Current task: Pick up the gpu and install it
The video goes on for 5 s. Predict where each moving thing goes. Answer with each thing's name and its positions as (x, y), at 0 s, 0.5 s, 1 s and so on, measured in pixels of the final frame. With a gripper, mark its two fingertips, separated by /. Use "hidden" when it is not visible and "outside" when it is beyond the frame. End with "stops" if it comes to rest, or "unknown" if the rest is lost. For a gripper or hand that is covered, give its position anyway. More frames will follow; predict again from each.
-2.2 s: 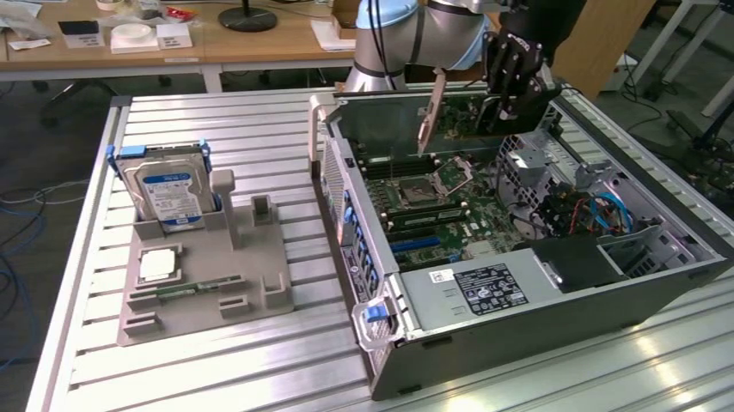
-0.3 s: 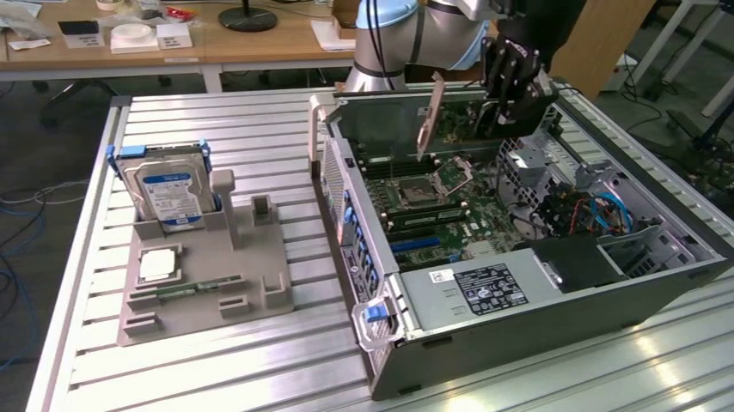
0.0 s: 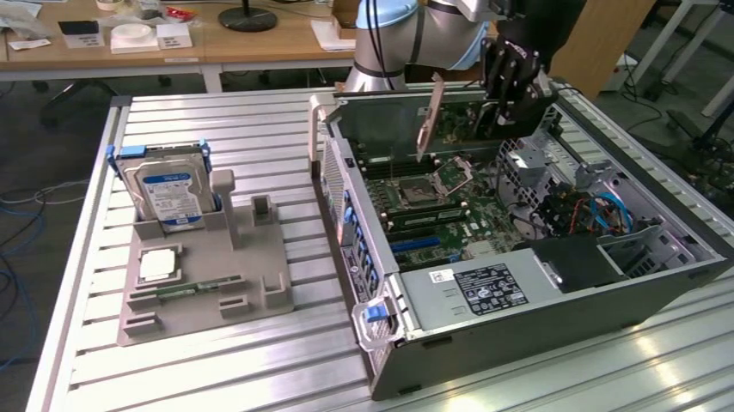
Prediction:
graphics card: (484, 118) (483, 119) (483, 120) (483, 121) (482, 123) (481, 124) (481, 126) (480, 128) stops
gripper: (486, 127)/(493, 136) (486, 128)/(492, 137) (486, 129)/(492, 138) (485, 131)/(491, 139) (484, 132)/(491, 141) (484, 134)/(490, 143) (483, 135)/(489, 144) (482, 137)/(488, 146) stops

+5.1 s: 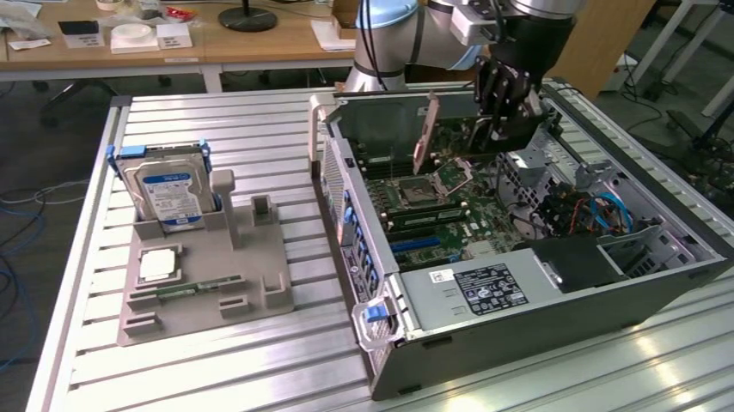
graphics card: (478, 133) (478, 134) (477, 136) (477, 137) (476, 138) (475, 141) (475, 143) (474, 145) stops
gripper: (481, 141)/(487, 150) (480, 143)/(486, 151) (480, 144)/(486, 153) (479, 145)/(485, 154) (479, 147)/(484, 156) (478, 148)/(484, 157) (477, 150)/(483, 159) (477, 152)/(482, 161) (476, 154)/(482, 162) stops

